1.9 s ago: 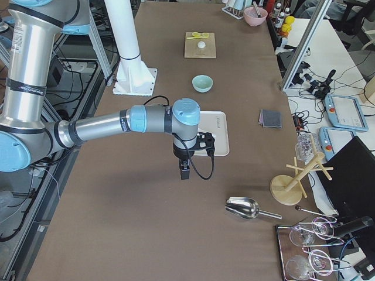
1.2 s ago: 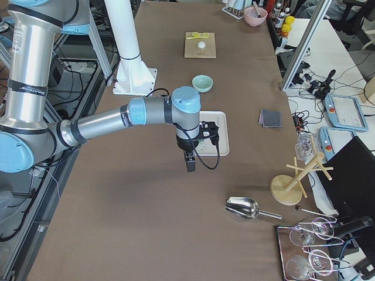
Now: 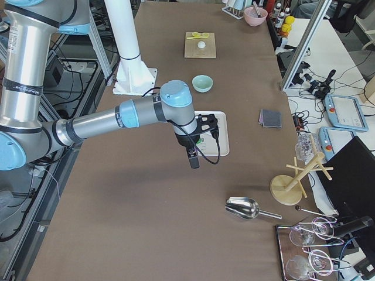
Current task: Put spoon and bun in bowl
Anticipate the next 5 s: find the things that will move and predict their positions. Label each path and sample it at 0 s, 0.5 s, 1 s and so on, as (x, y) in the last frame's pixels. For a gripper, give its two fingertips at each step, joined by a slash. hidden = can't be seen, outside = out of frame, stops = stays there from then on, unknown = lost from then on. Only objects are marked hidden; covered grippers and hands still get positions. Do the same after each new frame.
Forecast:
white spoon: hidden hidden (197, 130) (197, 130) (197, 130) (197, 130) (197, 130) (199, 124) (203, 112) (207, 92) (208, 82)
robot's left gripper: outside (230, 0)/(224, 6) (230, 3)/(223, 8) (229, 3)/(223, 9) (229, 4)/(222, 9) (229, 4)/(222, 9) (229, 4)/(222, 9) stops
robot's right gripper: (193, 148)/(197, 167) (199, 139)/(198, 157) (206, 127)/(203, 142) (210, 122)/(208, 134) (210, 126)/(209, 133) (208, 128)/(206, 135) (206, 130)/(204, 135) (206, 130)/(205, 132) (211, 113)/(210, 115) (211, 87)/(209, 88) (209, 81)/(207, 83)

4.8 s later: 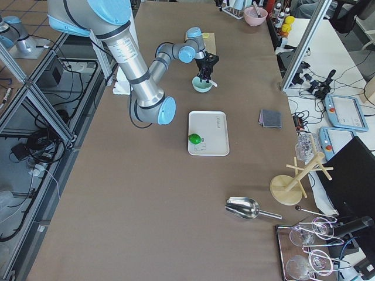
white bun: hidden hidden hidden hidden hidden (202, 44) (202, 44) (202, 44) (205, 47) (205, 57) (201, 71)
robot's left gripper: (228, 7)/(221, 12) (228, 7)/(221, 12) (227, 9)/(220, 14) (218, 24)/(213, 28) (211, 36)/(206, 41) (206, 41)/(201, 46) (203, 42)/(198, 47) (202, 45)/(200, 47) (204, 46)/(203, 46) (203, 60)/(202, 60) (199, 74)/(197, 75)
robot's right gripper: (209, 81)/(208, 83) (211, 78)/(205, 84) (216, 76)/(209, 85) (218, 87)/(214, 98) (219, 106)/(219, 120) (213, 133)/(215, 149) (211, 136)/(214, 153) (210, 137)/(213, 153) (209, 138)/(212, 155) (202, 147)/(204, 164) (201, 149)/(202, 166)

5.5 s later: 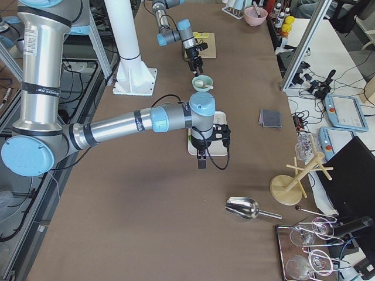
robot's left gripper: (202, 74)/(198, 77) (202, 73)/(197, 77) (211, 62)/(206, 67) (225, 31)/(220, 36) outside/(222, 3) outside stops
robot's right gripper: (200, 149)/(201, 167) (199, 150)/(200, 168) (188, 162)/(189, 180) (183, 172)/(184, 192) (182, 177)/(182, 197) (181, 178)/(182, 198) stops

